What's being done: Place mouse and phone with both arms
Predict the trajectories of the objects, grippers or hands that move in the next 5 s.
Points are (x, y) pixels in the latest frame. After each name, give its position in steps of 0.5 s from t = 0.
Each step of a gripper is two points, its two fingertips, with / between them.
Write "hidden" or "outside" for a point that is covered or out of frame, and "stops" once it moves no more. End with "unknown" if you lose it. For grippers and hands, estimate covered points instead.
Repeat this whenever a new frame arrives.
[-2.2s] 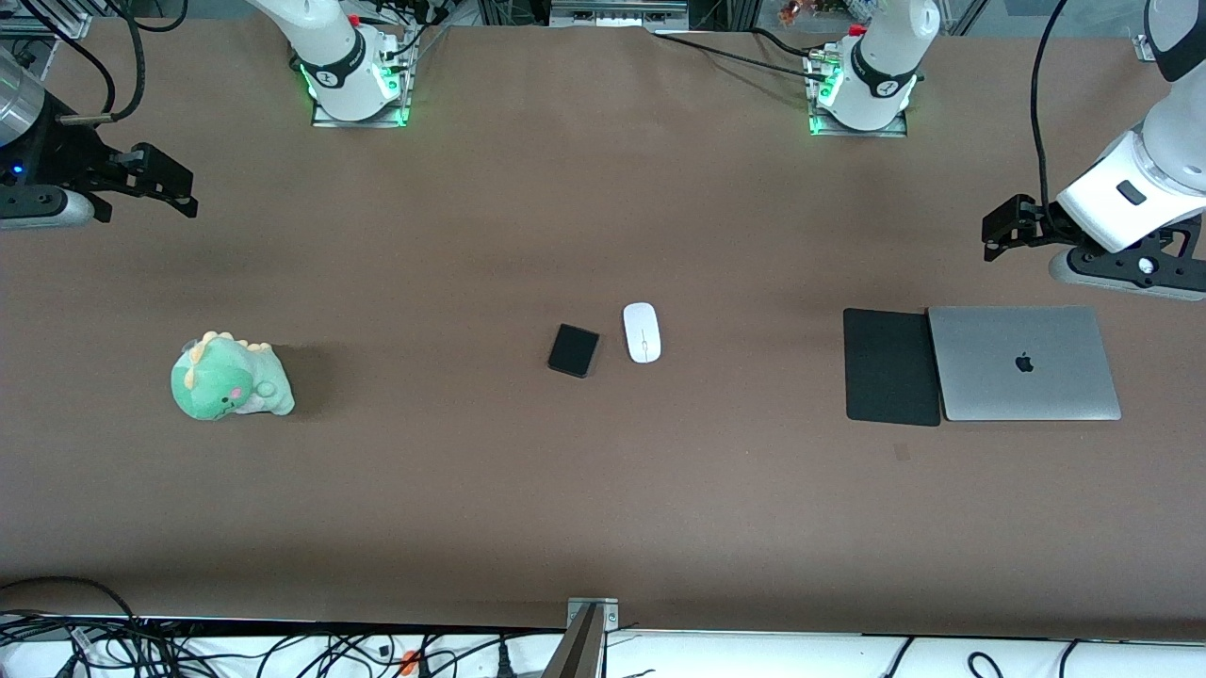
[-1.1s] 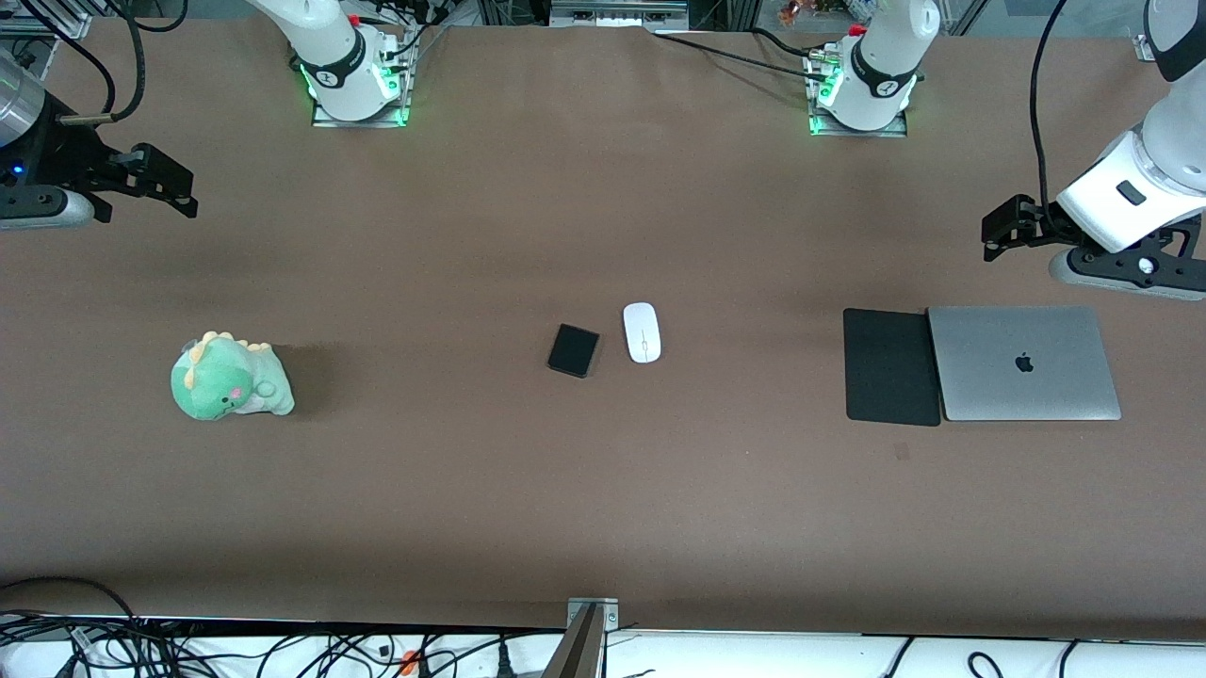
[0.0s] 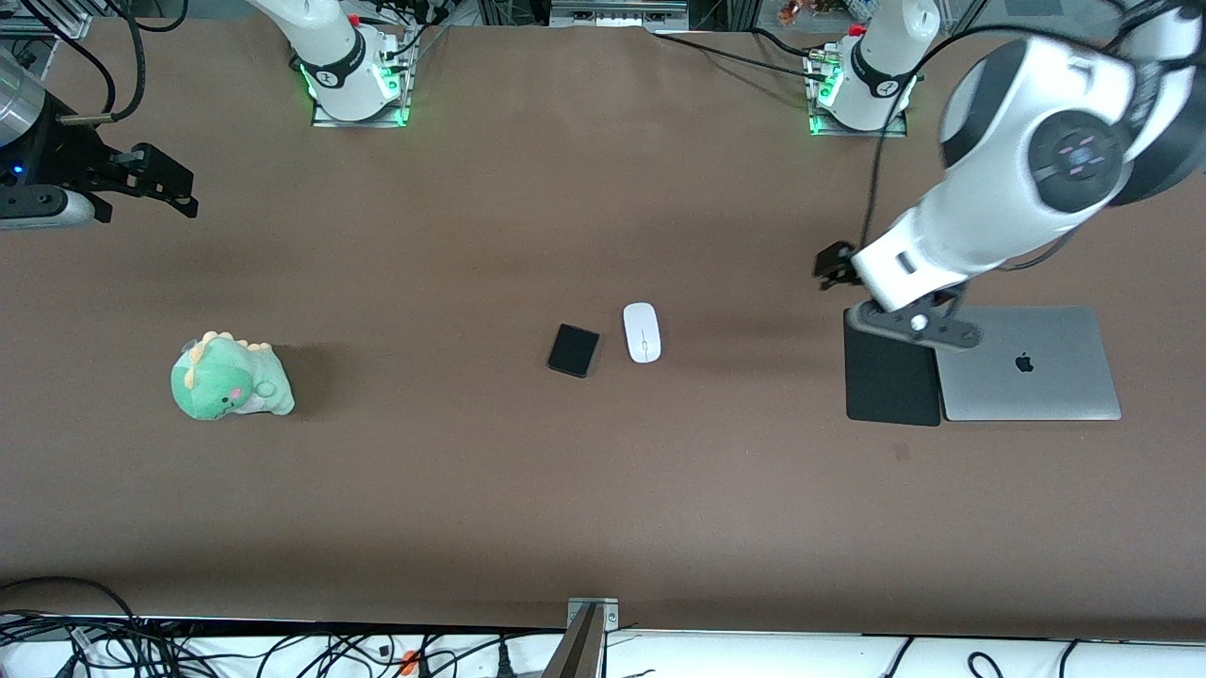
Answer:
white computer mouse: (643, 331) (643, 331) hidden hidden (643, 331) (643, 331) hidden (931, 369) (920, 371) (903, 373) (893, 375)
robot's left gripper: (822, 284)/(888, 300) (699, 325)/(759, 332) (637, 337)/(690, 342) (614, 341)/(662, 341) (618, 335)/(666, 335) (632, 344)/(663, 343) (736, 358)/(773, 355) (875, 371)/(914, 377) (895, 387)/(929, 393) (875, 375)/(906, 381) (872, 374)/(921, 383)
robot's right gripper: (114, 216)/(192, 211) (114, 216)/(192, 211) (114, 216)/(192, 211) (114, 216)/(192, 211) (122, 222)/(200, 218) (179, 263)/(250, 256) (253, 283)/(317, 279) (404, 322)/(459, 332) (516, 331)/(562, 348) (551, 328)/(595, 345) (552, 329)/(595, 344)

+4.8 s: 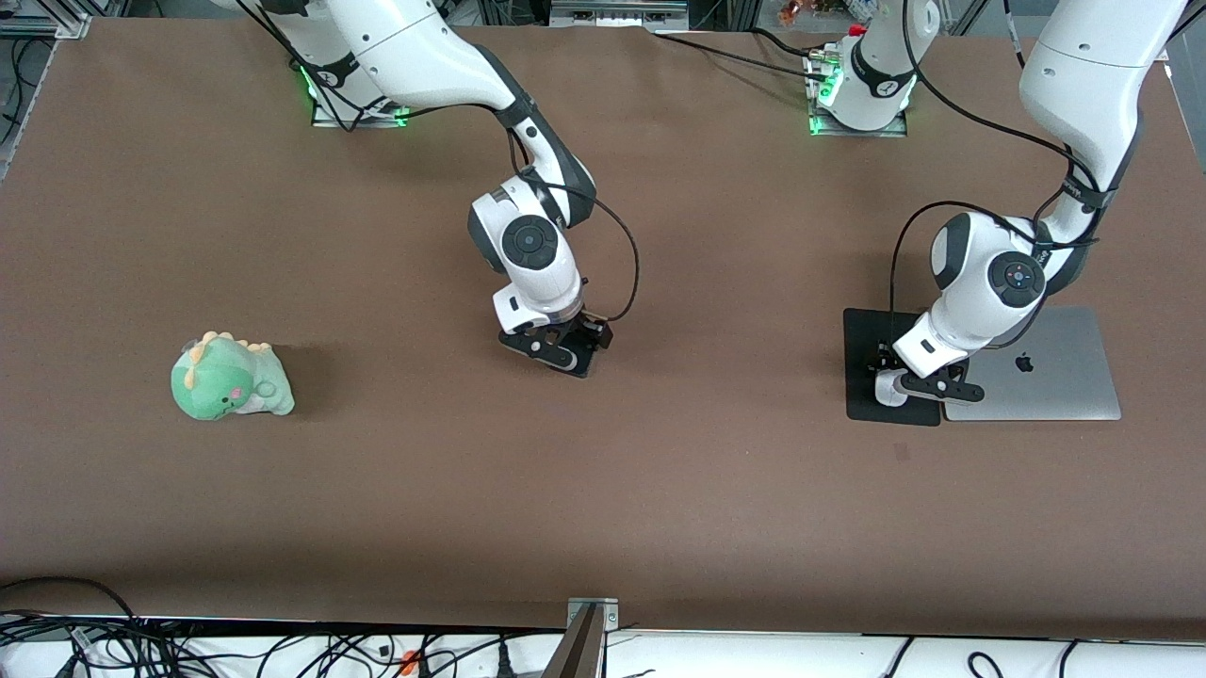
small black folded phone: (573, 350) (572, 350) (571, 350) (537, 358) (457, 373) (372, 382) (358, 373) stops
robot's left gripper: (873, 373)/(915, 381) (880, 374)/(931, 384) (915, 342)/(976, 354) (945, 295)/(1020, 312) (991, 269)/(1072, 278) (992, 260)/(1069, 267) (984, 260)/(1061, 268) (988, 259)/(1065, 266) (979, 257)/(1056, 265) (972, 254)/(1049, 263) (975, 247)/(1051, 256)
robot's right gripper: (551, 328)/(594, 344) (553, 331)/(596, 346) (555, 334)/(592, 346) (535, 344)/(573, 355) (439, 358)/(483, 362) (333, 365)/(376, 362) (335, 365)/(376, 362) (335, 362)/(379, 360) (323, 363)/(375, 359) (289, 315)/(346, 308) (266, 291)/(327, 282)

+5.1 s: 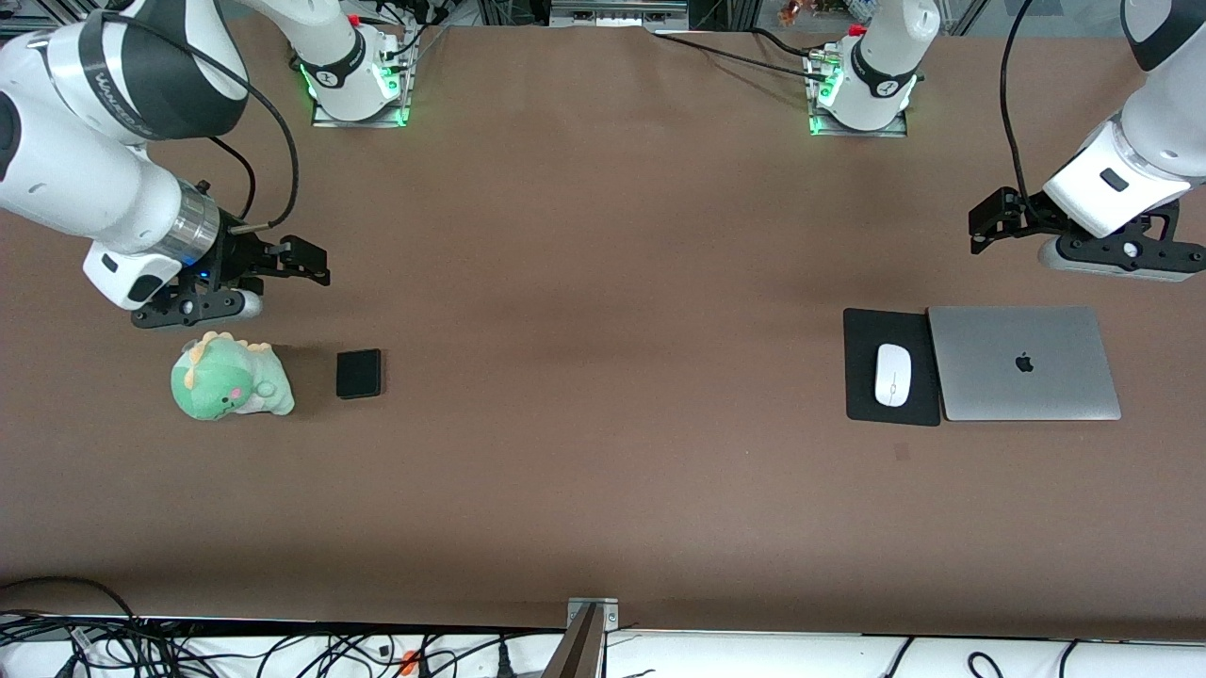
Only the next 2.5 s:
robot's right gripper: (263, 288)/(324, 279) (230, 272)/(296, 263) (205, 242)/(274, 233) (194, 236)/(263, 228) (182, 236)/(252, 229) (147, 239)/(217, 235)

